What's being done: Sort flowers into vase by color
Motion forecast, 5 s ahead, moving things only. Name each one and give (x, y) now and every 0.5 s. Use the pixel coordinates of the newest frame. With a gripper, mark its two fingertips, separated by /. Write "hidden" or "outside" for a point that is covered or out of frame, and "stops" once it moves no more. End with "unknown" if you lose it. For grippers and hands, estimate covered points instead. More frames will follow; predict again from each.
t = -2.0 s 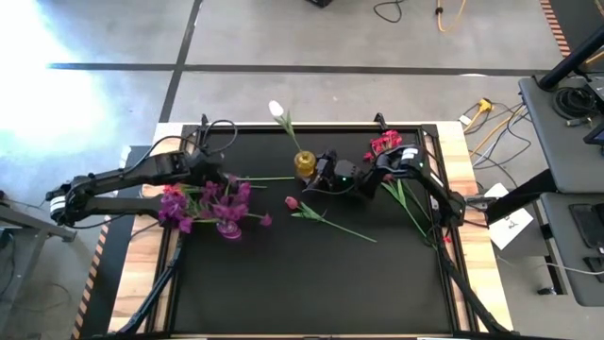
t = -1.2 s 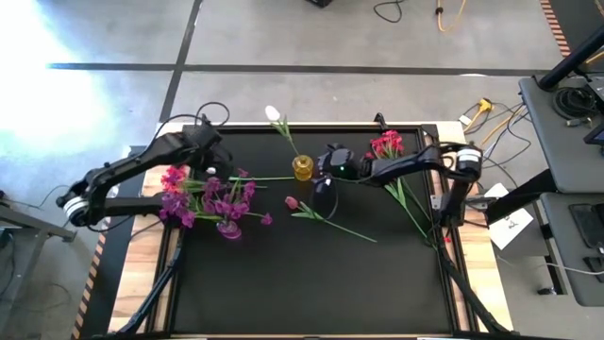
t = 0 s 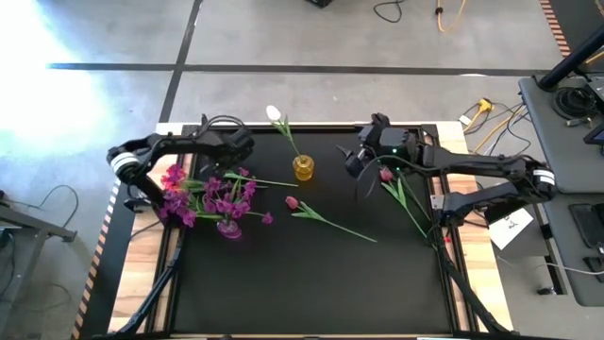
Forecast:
white tulip: (243, 178) (249, 168) (254, 154) (276, 140) (302, 129) (310, 131) (305, 143) (293, 135) (289, 125) stops
left gripper: (222, 175)/(224, 170) (229, 161)/(232, 156) (244, 151)/(247, 147) (271, 143)/(275, 139) (298, 134)/(302, 131) (308, 137)/(311, 133) (305, 150)/(310, 141) (294, 162)/(298, 143) (286, 166)/(281, 148) (267, 157)/(262, 144) (239, 142)/(240, 133)
right gripper: (335, 145)/(355, 127) (341, 143)/(358, 122) (342, 143)/(355, 120) (341, 144)/(353, 118) (345, 145)/(355, 116) (348, 145)/(357, 116) (348, 147)/(358, 118) (348, 149)/(358, 121) stops

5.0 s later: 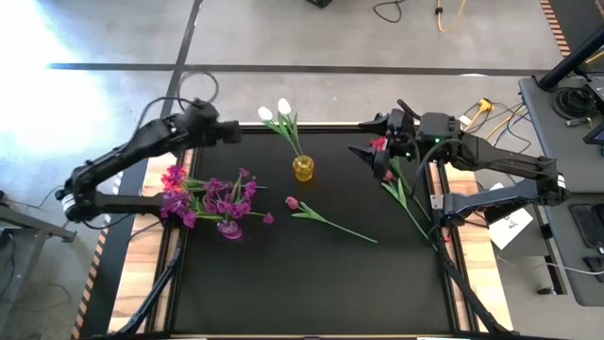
red flower sprig: (196, 183) (196, 183) (196, 183) (198, 180) (196, 177) (204, 136) (242, 90) (278, 96) (312, 115) (314, 128) (319, 143)
left gripper: (239, 142)/(240, 133) (209, 177)/(217, 162) (207, 190)/(214, 175) (209, 185)/(210, 179) (209, 180)/(210, 176) (218, 149)/(221, 144) (249, 116)/(252, 111) (280, 119)/(283, 114) (311, 131)/(313, 127) (307, 143)/(311, 137) (302, 158)/(306, 143)
right gripper: (347, 145)/(358, 125) (336, 145)/(348, 128) (335, 141)/(348, 121) (338, 138)/(349, 117) (338, 138)/(349, 117) (341, 123)/(353, 99) (346, 116)/(358, 87) (347, 120)/(357, 89) (347, 127)/(356, 94) (350, 135)/(361, 108) (364, 149)/(378, 129)

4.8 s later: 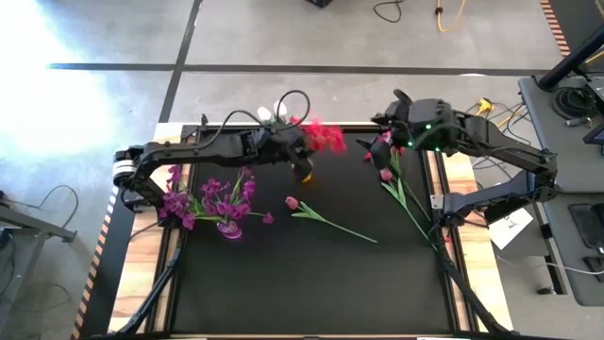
red flower sprig: (394, 164) (394, 164) (388, 144) (382, 123) (376, 103) (364, 89) (332, 121) (298, 132) stops
pink tulip: (403, 202) (403, 202) (402, 201) (401, 200) (400, 198) (388, 181) stops
left gripper: (306, 153)/(311, 144) (296, 166)/(300, 142) (286, 174)/(290, 155) (275, 183)/(280, 169) (264, 191)/(270, 182) (252, 183)/(255, 173) (237, 179)/(241, 169) (233, 180)/(236, 172) (224, 180)/(226, 170) (214, 180)/(215, 168) (210, 179)/(211, 166)
right gripper: (356, 141)/(370, 119) (377, 161)/(389, 144) (375, 147)/(383, 134) (373, 133)/(378, 124) (371, 119)/(373, 114) (359, 110)/(361, 106) (330, 139)/(331, 134) (296, 152)/(299, 146) (294, 156)/(300, 146) (292, 161)/(300, 146) (295, 177)/(304, 162)

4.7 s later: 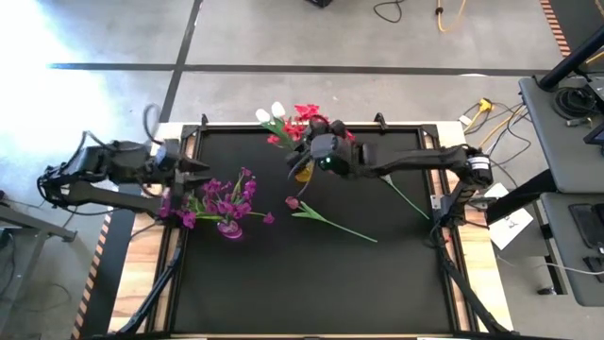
red flower sprig: (298, 129) (293, 132) (287, 134) stops
pink tulip: (321, 218) (321, 218) (321, 218) (315, 214) (305, 208) (286, 187) (273, 175) (246, 173) (204, 168) (176, 169) (206, 192)
left gripper: (210, 180)/(211, 167) (210, 178)/(211, 164) (209, 175)/(211, 162) (209, 173)/(211, 161) (209, 172)/(213, 161) (227, 178)/(232, 162) (250, 178)/(251, 159) (236, 173)/(235, 158) (201, 168)/(201, 159) (178, 169)/(179, 165) (204, 192)/(205, 188)
right gripper: (291, 162)/(300, 146) (299, 187)/(307, 172) (306, 212)/(314, 197) (305, 217)/(311, 205) (298, 208)/(302, 202) (282, 187)/(285, 183) (270, 176)/(272, 172) (269, 181)/(272, 171) (272, 187)/(278, 169) (275, 192)/(283, 168) (276, 188)/(284, 166)

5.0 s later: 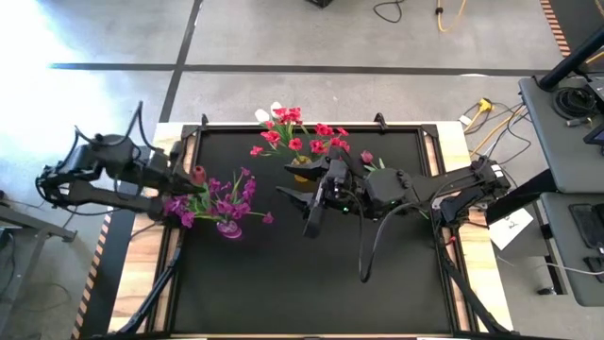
pink tulip: (206, 192) (209, 194) (212, 197) (215, 199) stops
pink tulip: (388, 181) (388, 181) (388, 181) (388, 181) (388, 181) (388, 181) (387, 182) (379, 191) (351, 213) (316, 224) (298, 213)
left gripper: (204, 192)/(205, 188) (206, 195)/(206, 189) (209, 199)/(208, 190) (211, 203)/(210, 191) (178, 182)/(182, 164) (188, 175)/(193, 159) (197, 171)/(203, 156) (204, 173)/(209, 158) (216, 175)/(220, 160) (236, 180)/(239, 163) (254, 190)/(255, 171)
right gripper: (276, 188)/(284, 166) (281, 190)/(291, 170) (287, 193)/(297, 174) (293, 195)/(304, 178) (343, 206)/(348, 187) (362, 189)/(369, 175) (375, 179)/(382, 171) (371, 186)/(374, 182) (345, 210)/(347, 206) (313, 227)/(315, 223) (297, 217)/(299, 212)

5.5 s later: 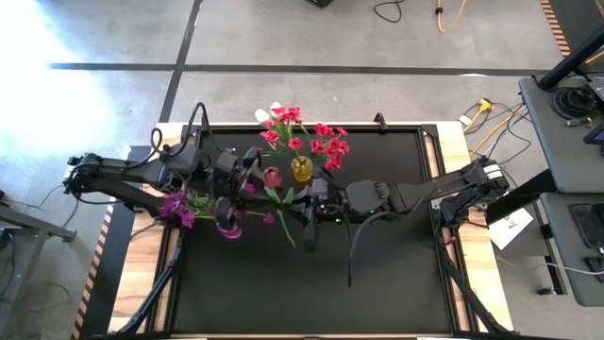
pink tulip: (216, 200) (220, 199) (223, 198) (226, 197) (227, 197) (228, 199) stops
pink tulip: (280, 201) (255, 196) (230, 190) (214, 187) (213, 188) (213, 193) (215, 199) stops
left gripper: (272, 199)/(270, 179) (249, 193)/(248, 179) (225, 188)/(226, 179) (210, 185)/(211, 180) (208, 187)/(209, 182) (208, 193)/(208, 184) (199, 194)/(201, 183) (172, 184)/(179, 173) (194, 187)/(198, 180) (192, 160)/(195, 152) (193, 140)/(196, 132)
right gripper: (281, 206)/(282, 201) (284, 207)/(286, 196) (286, 208)/(290, 191) (288, 208)/(293, 187) (287, 205)/(293, 185) (290, 201)/(295, 182) (293, 200)/(297, 181) (294, 209)/(297, 192) (298, 216)/(299, 213) (304, 217)/(304, 213) (311, 227)/(311, 223)

